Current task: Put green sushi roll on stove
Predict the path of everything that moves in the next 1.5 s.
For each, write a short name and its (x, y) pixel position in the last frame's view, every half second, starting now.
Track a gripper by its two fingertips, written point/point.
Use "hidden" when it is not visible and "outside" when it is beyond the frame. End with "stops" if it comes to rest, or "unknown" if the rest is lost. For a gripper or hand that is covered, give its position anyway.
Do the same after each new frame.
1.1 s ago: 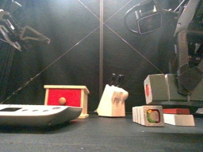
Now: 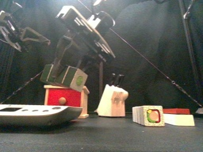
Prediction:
green sushi roll: (64, 78) (58, 92) (55, 97) (53, 97)
right gripper: (54, 78)/(69, 79) (47, 90)/(64, 89) (45, 89)/(68, 89) (44, 89)/(70, 88)

